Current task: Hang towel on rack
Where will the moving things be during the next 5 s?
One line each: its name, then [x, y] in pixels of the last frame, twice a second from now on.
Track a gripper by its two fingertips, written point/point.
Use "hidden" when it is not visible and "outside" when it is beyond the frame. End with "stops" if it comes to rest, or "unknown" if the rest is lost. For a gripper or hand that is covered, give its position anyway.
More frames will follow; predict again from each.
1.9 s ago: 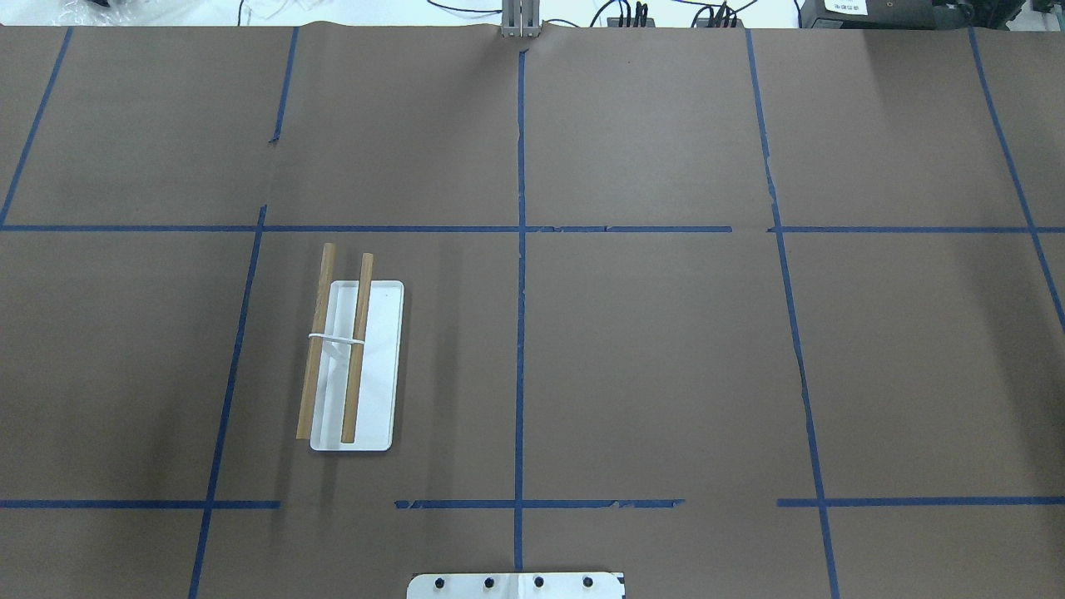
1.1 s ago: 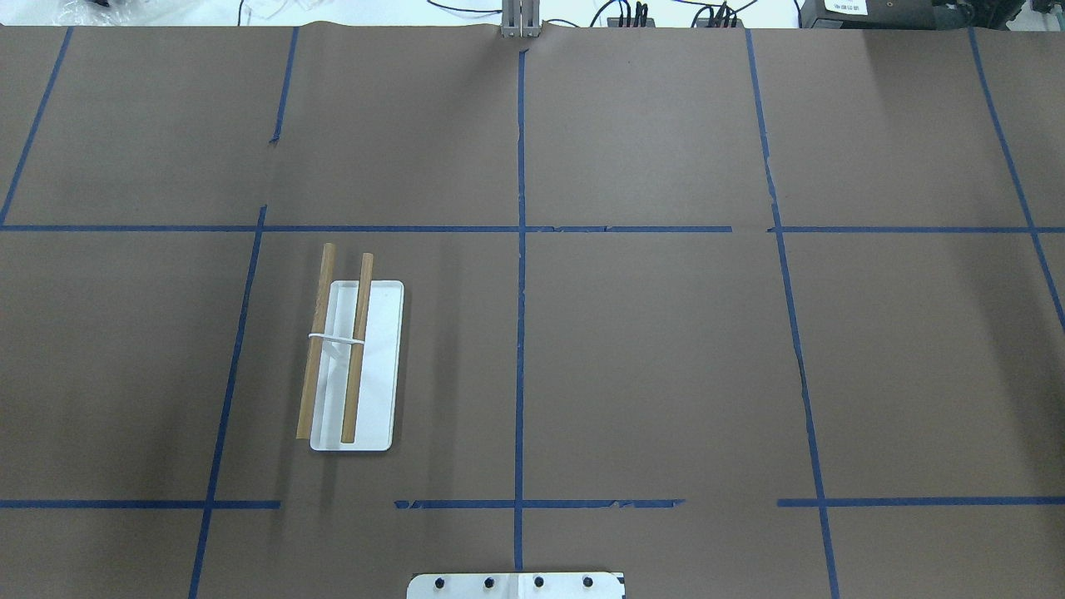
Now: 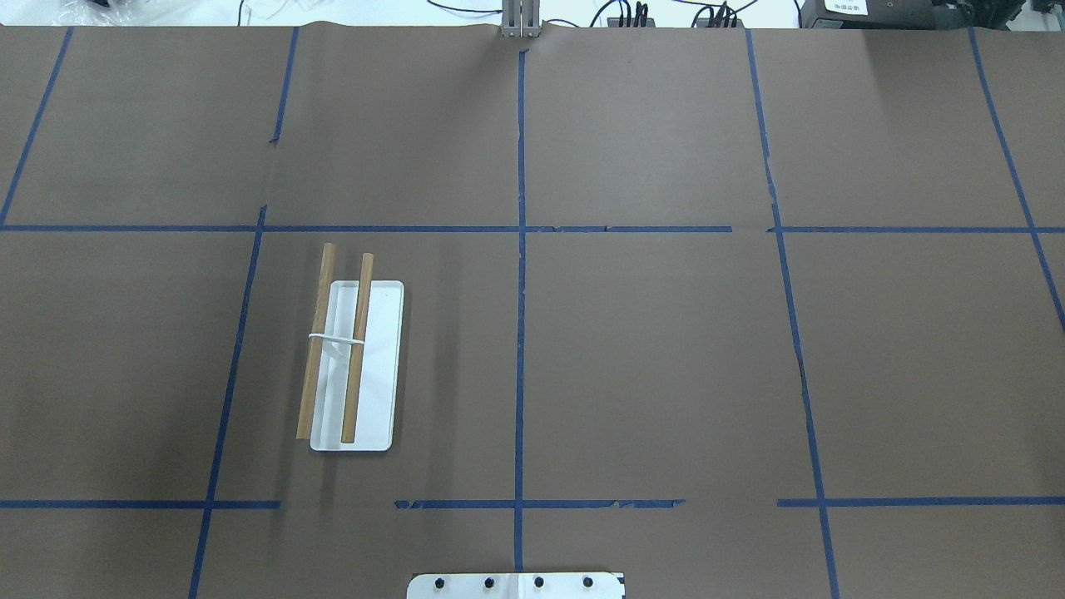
purple towel: hidden hidden hidden hidden [1048, 176] [839, 142] [653, 143] [532, 144] [499, 143] [493, 151] [491, 155]
robot's left gripper: outside outside outside outside outside outside [17, 76]/[82, 72] [222, 143]/[278, 103] [353, 202]/[400, 139] [399, 206]/[444, 136] [427, 212]/[465, 150]
robot's right gripper: outside outside outside outside outside [866, 88]/[871, 87] [626, 163]/[632, 163] [530, 159]/[537, 158] [510, 167]/[518, 167] [505, 177]/[513, 177] [502, 178]/[509, 178]

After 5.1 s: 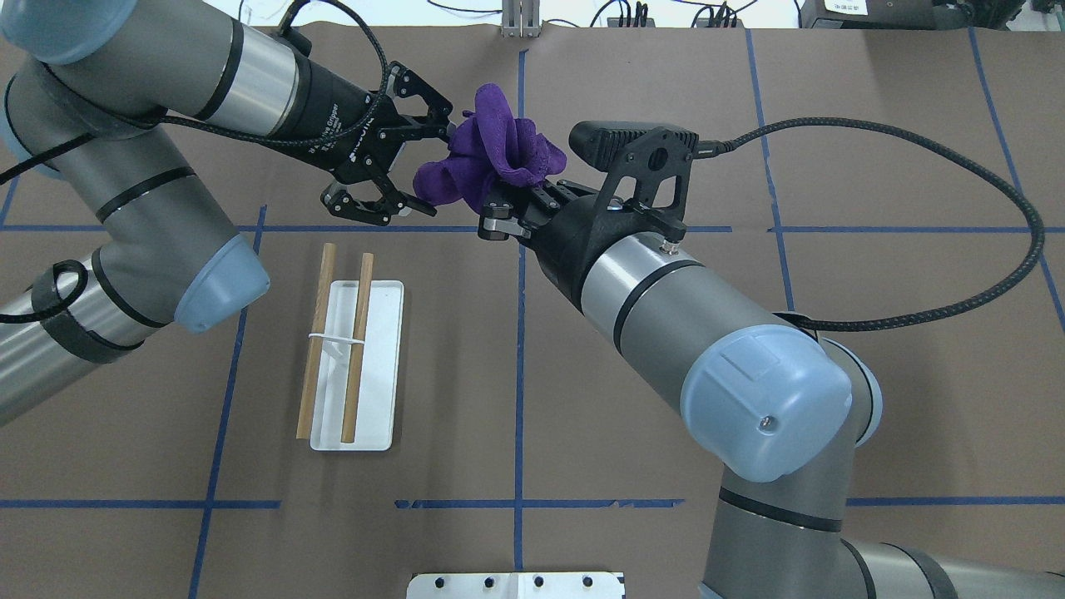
purple towel: [491, 155] [498, 156] [471, 193] [447, 215] [490, 217] [499, 250] [473, 251] [500, 310] [450, 337] [406, 348] [334, 338]
robot's left gripper: [433, 209]/[465, 155] [452, 178]/[453, 175] [454, 162]/[455, 160] [454, 147]/[456, 144] [469, 136]/[470, 134] [472, 173]/[473, 170] [458, 198]/[460, 196] [486, 248]/[487, 246] [427, 277]/[429, 275] [314, 290]/[316, 289] [200, 286]/[202, 285]
robot's right gripper: [502, 178]/[510, 178] [502, 180]/[513, 180] [543, 224]/[615, 214] [689, 255]/[774, 240] [852, 250]/[939, 221] [915, 201]/[1002, 185] [930, 188]/[1017, 176] [941, 201]/[1027, 191] [957, 220]/[1042, 207] [1008, 215]/outside [1037, 215]/outside

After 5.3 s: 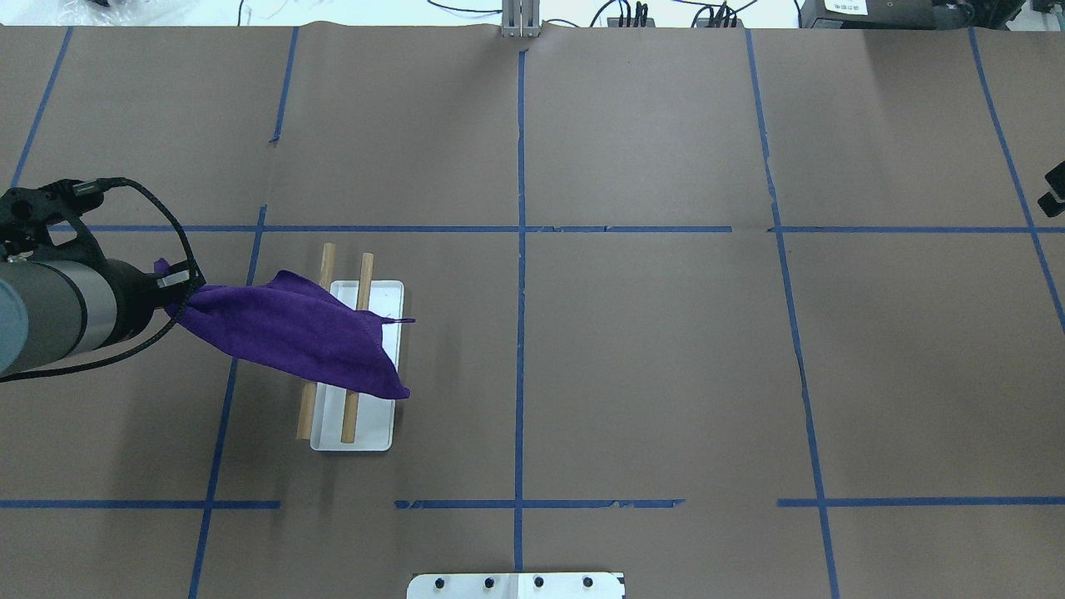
purple towel: [296, 331] [324, 339] [343, 344] stops
robot's left gripper: [174, 288]/[176, 287] [149, 299]/[194, 286] [110, 290]/[194, 287] outside/[74, 218] outside outside outside stops
robot's right gripper: [1040, 215]/outside [1044, 215]/outside outside outside outside outside outside outside outside stops

